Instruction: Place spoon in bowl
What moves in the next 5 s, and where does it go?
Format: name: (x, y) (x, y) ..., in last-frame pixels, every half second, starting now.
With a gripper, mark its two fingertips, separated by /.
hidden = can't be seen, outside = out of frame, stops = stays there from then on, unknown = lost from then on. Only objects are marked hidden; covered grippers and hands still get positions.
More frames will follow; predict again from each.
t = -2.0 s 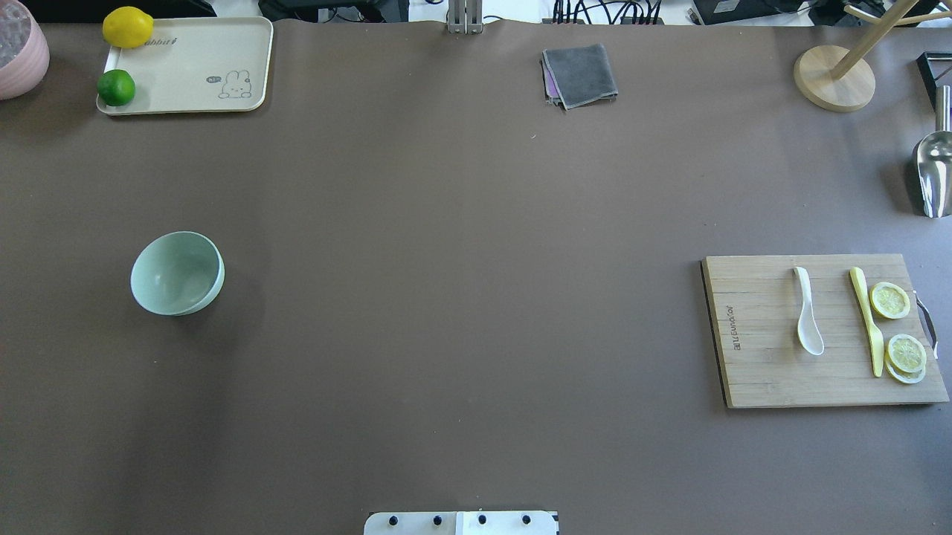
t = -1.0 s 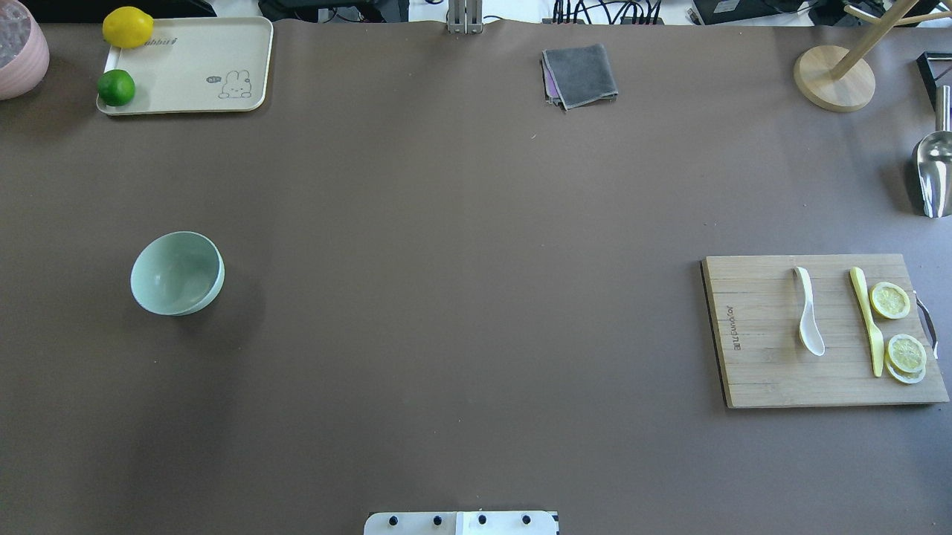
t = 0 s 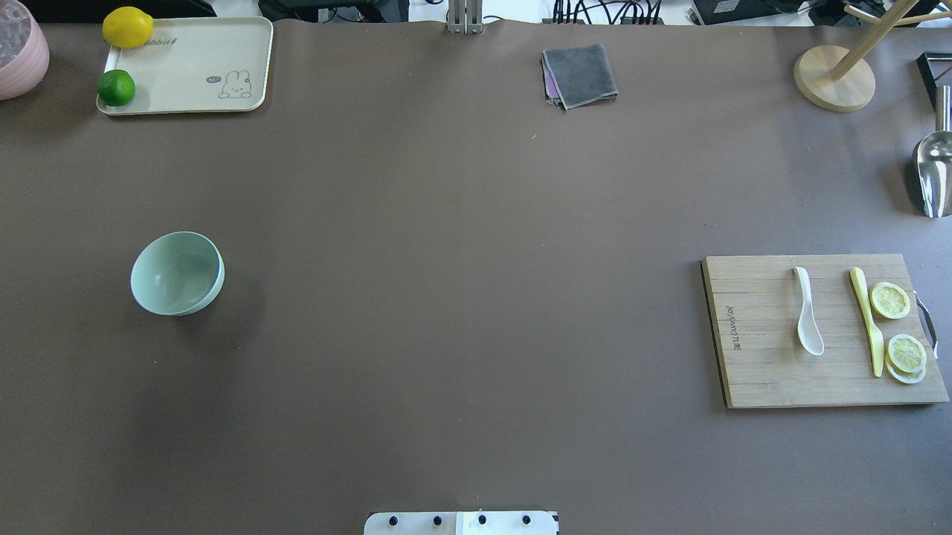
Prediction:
light green bowl: (177, 273) (177, 273) (177, 273) (177, 273) (179, 272) (210, 257) (339, 242) (440, 247) (455, 258) (469, 269) (473, 272)
robot's left gripper: outside outside (21, 237)/(67, 241) (108, 271)/(151, 275) (146, 281)/(161, 283) (202, 259)/(204, 259) (328, 243)/(330, 243) (422, 274)/(425, 274) (407, 276)/(445, 271) (262, 228)/(315, 224) (15, 192)/(64, 208)
robot's right gripper: outside (882, 227)/(938, 215) (815, 241)/(872, 235) (808, 243)/(865, 237) (808, 243)/(865, 237) (808, 243)/(865, 237) (806, 244)/(863, 238) (803, 245)/(859, 240) (800, 246)/(856, 240) (792, 255)/(848, 247) (797, 271)/(854, 266)

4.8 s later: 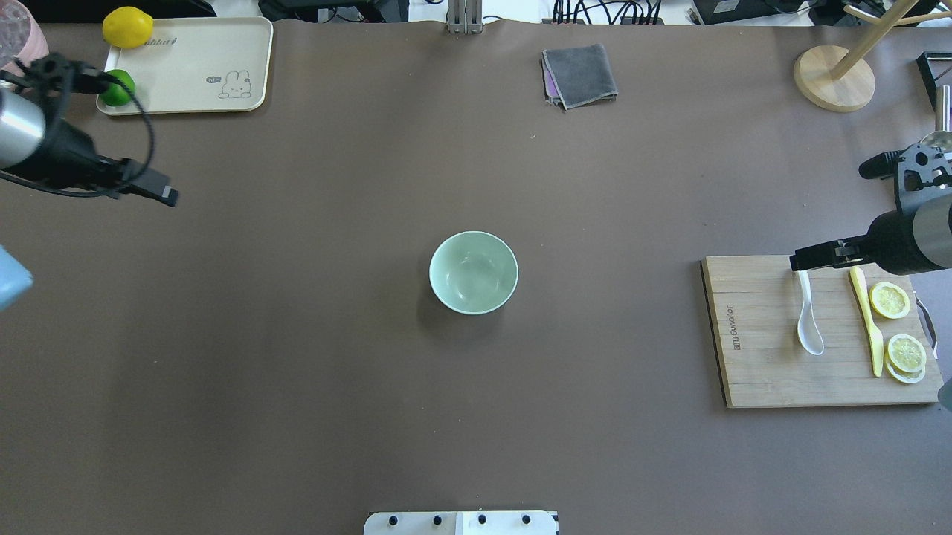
white ceramic spoon: (808, 315) (808, 315) (808, 315) (808, 315) (808, 315) (802, 313) (787, 306) (674, 293) (574, 282) hidden hidden
robot's left gripper: (131, 206)/(182, 212) outside outside stops
robot's right gripper: (793, 263)/(849, 256) (795, 282)/(851, 278) (790, 295)/(844, 294) (786, 301)/(833, 303) (786, 301)/(824, 304) (791, 300)/(804, 301) (772, 289)/(783, 290) (686, 266)/(696, 270) (562, 260)/(572, 265) (489, 247)/(498, 253) (472, 241)/(509, 260)

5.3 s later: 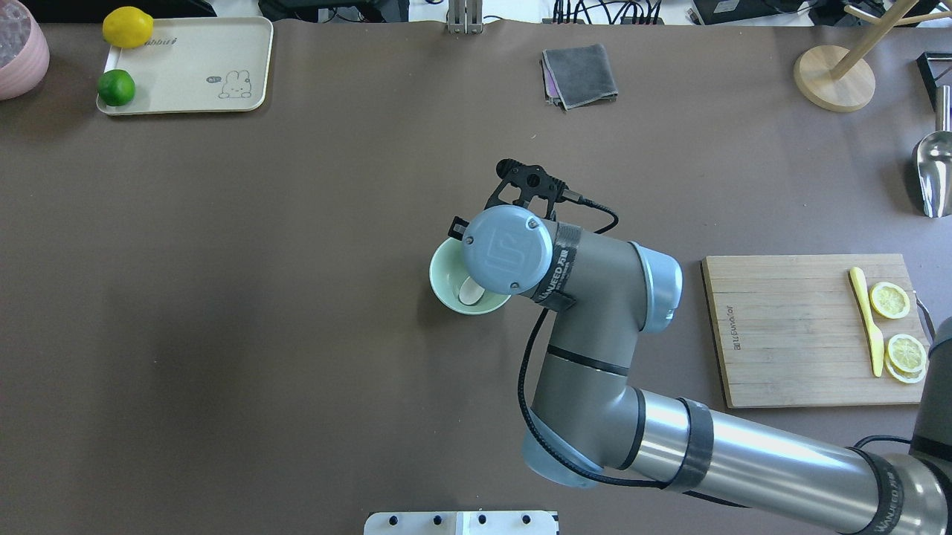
robot's right gripper: (483, 235)/(536, 256) (609, 218)/(670, 220) (786, 196)/(845, 180) outside outside outside outside stops

